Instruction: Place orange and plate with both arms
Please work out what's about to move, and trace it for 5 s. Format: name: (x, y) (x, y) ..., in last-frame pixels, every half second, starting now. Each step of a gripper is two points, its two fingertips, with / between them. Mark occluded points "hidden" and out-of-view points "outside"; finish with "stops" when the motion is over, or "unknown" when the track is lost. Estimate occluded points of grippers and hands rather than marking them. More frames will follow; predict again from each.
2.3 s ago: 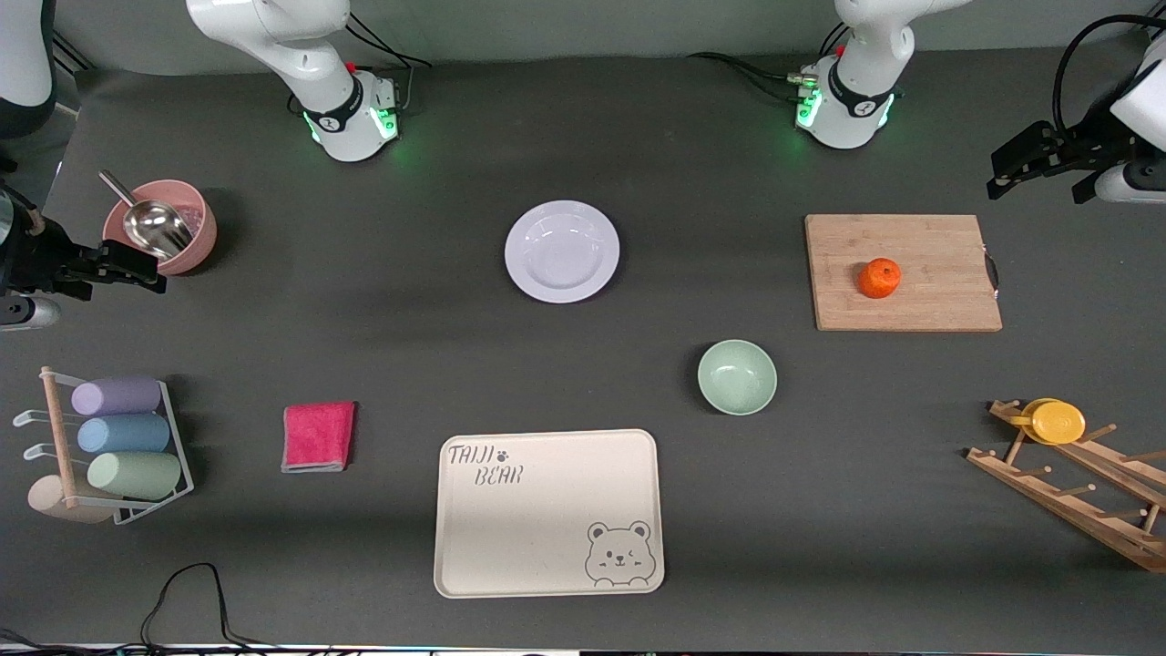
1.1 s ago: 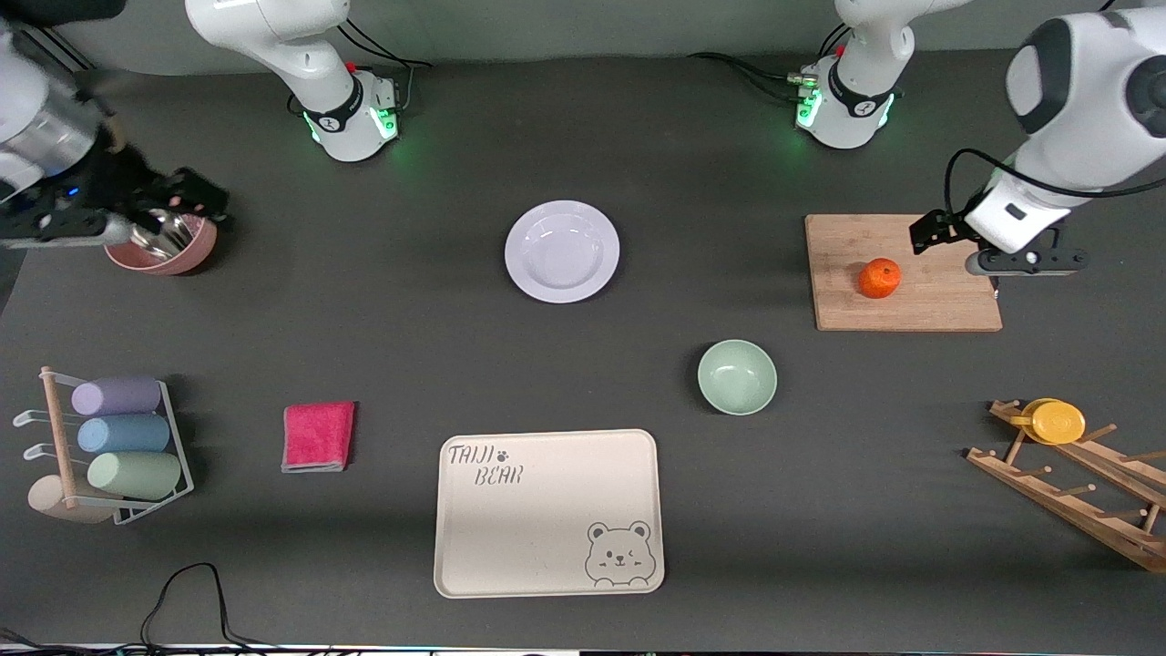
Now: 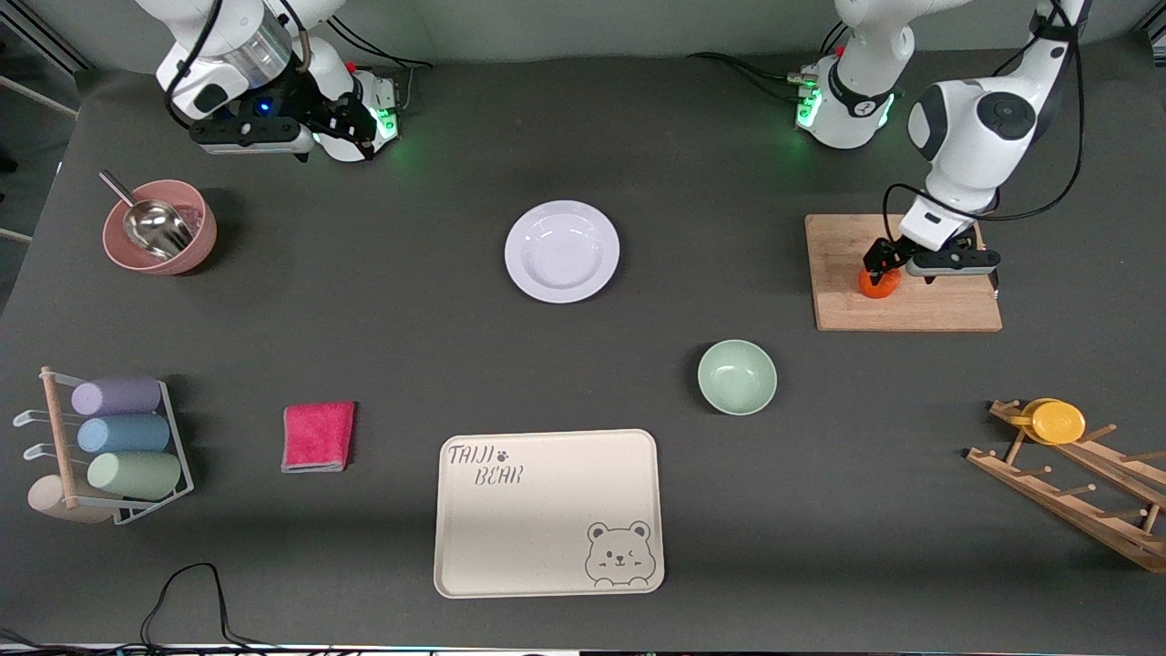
orange: (878, 279) (875, 281) (868, 281) (868, 281) (871, 265) (839, 230) (729, 208) (610, 214) (572, 227) (573, 244) (574, 261)
robot's left gripper: (874, 283)/(924, 281) (849, 284)/(896, 282) (845, 283)/(890, 281) (850, 283)/(882, 283) (860, 274)/(894, 276) (841, 227)/(879, 230) (697, 193)/(736, 187) (580, 226)/(612, 211) (553, 230)/(582, 217) (554, 254)/(583, 245) (544, 260)/(586, 247)
robot's right gripper: (309, 158)/(370, 156) (326, 169)/(378, 158) (370, 193)/(405, 174) (409, 207)/(430, 182) (430, 234)/(443, 211) (447, 241)/(456, 217) (448, 245)/(457, 223) (451, 244)/(459, 222) (452, 245)/(459, 223) stops

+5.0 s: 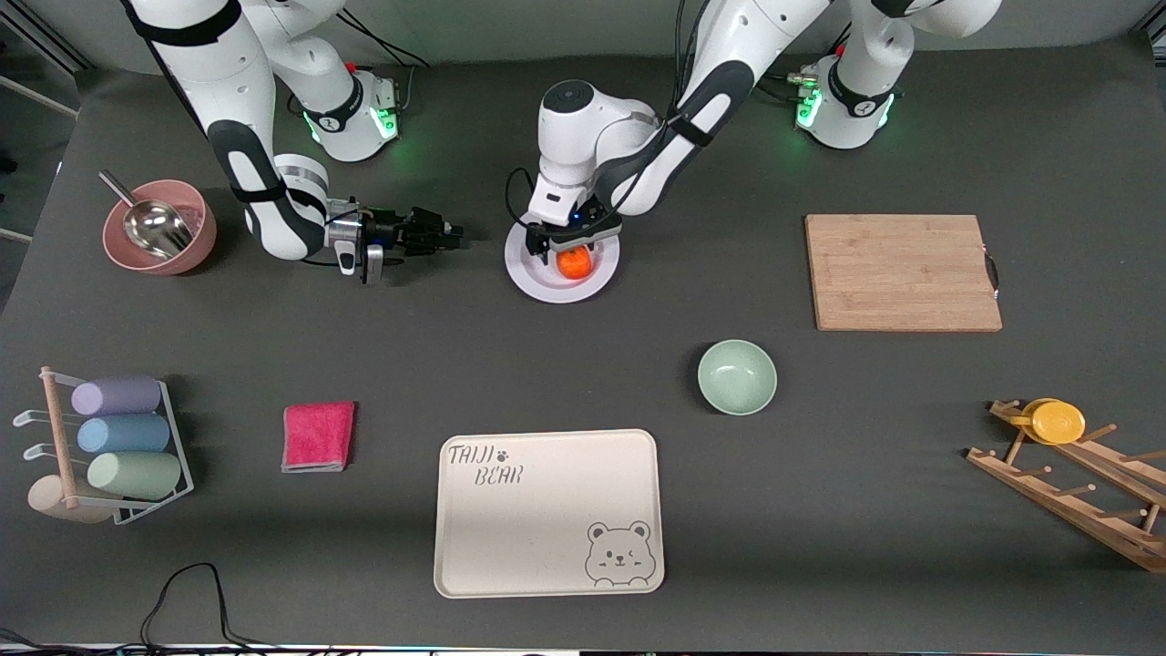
orange: (574, 261) (574, 261) (574, 261) (574, 261) (574, 261) (574, 261) (575, 259) (583, 265) (565, 269) (554, 360) (560, 455)
pale lavender plate: (561, 251) (561, 251) (561, 251) (561, 251) (561, 251) (561, 251) (564, 251) (571, 254) (552, 258) (541, 347) (547, 441)
robot's left gripper: (544, 260)/(586, 247) (550, 268)/(596, 255) (604, 291)/(658, 276) (838, 268)/(909, 267) (991, 236)/(1065, 228) (981, 244)/(1054, 237) (975, 257)/(1047, 250) (973, 259)/(1045, 254) (977, 261)/(1051, 255) (970, 261)/(1044, 256) (964, 260)/(1039, 257)
robot's right gripper: (459, 242)/(463, 232) (459, 241)/(463, 232) (459, 247)/(462, 238) (460, 258)/(464, 248) (499, 257)/(503, 248) (518, 260)/(521, 251) (521, 257)/(521, 256) (525, 262)/(525, 261) (501, 258)/(501, 257) (485, 336)/(485, 335) (495, 456)/(496, 456)

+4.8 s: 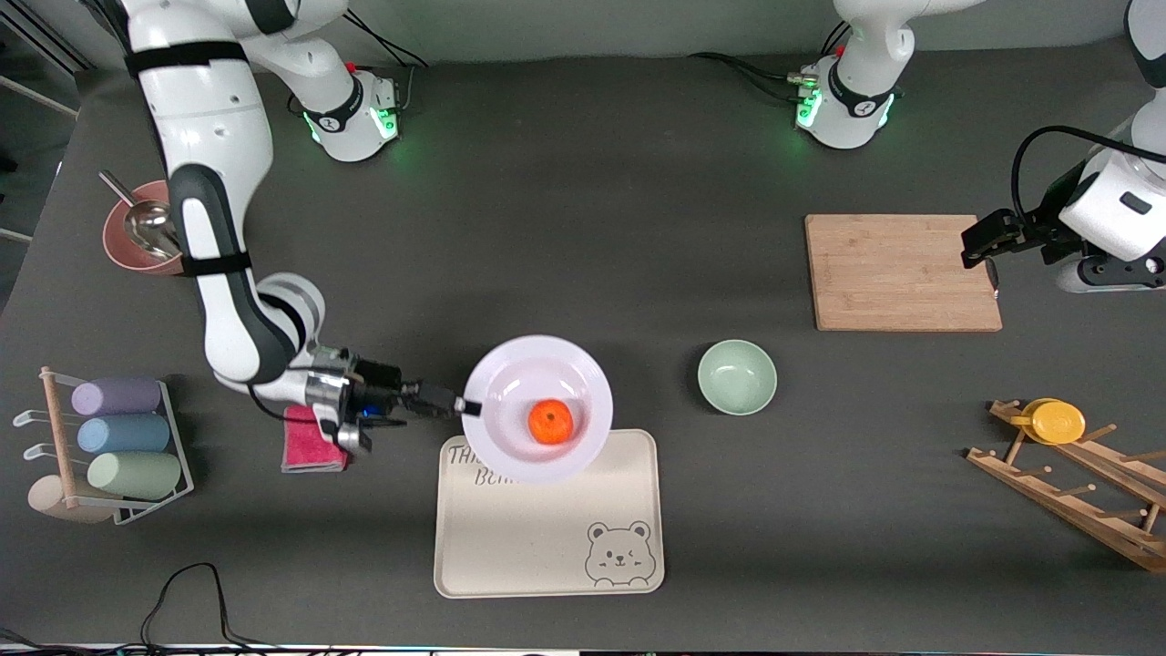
orange: (550, 421) (571, 494) stops
pale lavender plate: (537, 408) (559, 479) (559, 484) stops
robot's left gripper: (968, 261)/(1042, 257) (962, 260)/(1037, 257) (946, 259)/(1021, 259) (917, 253)/(993, 256) stops
robot's right gripper: (482, 410)/(483, 410) (502, 483)/(502, 483) (507, 488)/(507, 488) (507, 487)/(508, 487) (508, 487)/(508, 487) (508, 489)/(510, 487) (505, 489)/(508, 487) (496, 489)/(501, 485) (467, 492)/(477, 488) (385, 492)/(406, 487) (242, 437)/(279, 429)

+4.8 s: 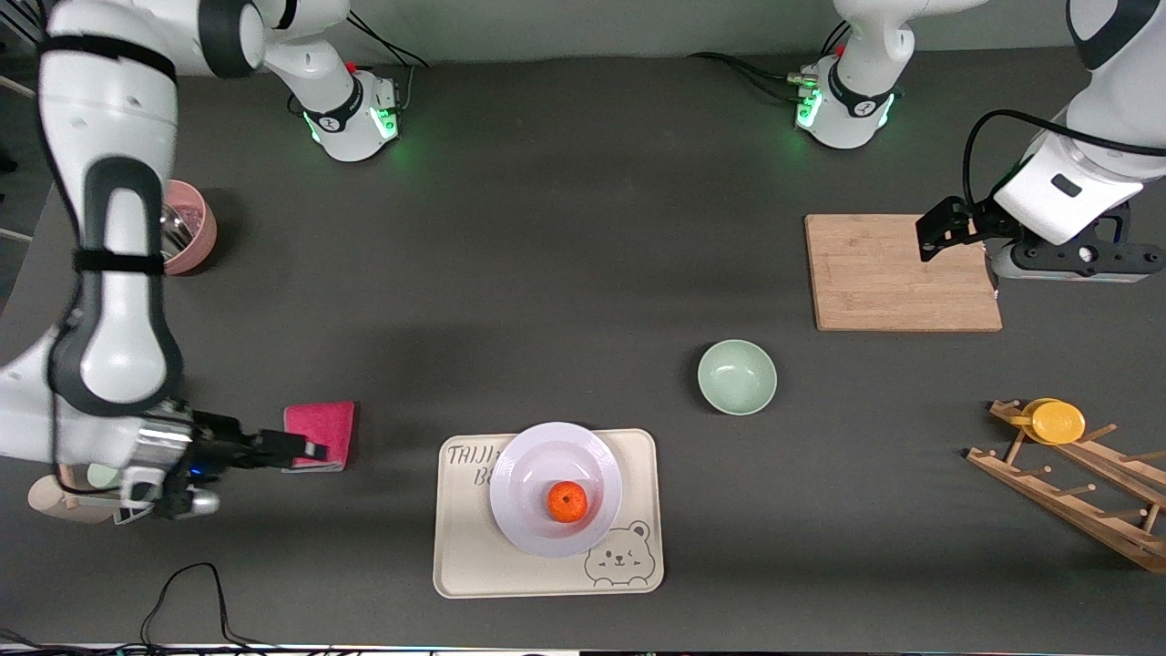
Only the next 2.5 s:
robot's left gripper: (926, 255)/(1002, 257) (926, 257)/(1002, 259) (931, 258)/(1007, 260) (937, 260)/(1013, 261) (957, 261)/(1038, 261) (987, 236)/(1073, 232)
robot's right gripper: (295, 461)/(326, 454) (144, 352)/(195, 344) (106, 300)/(171, 294) (106, 295)/(171, 292) (100, 288)/(166, 285) (98, 286)/(164, 284)

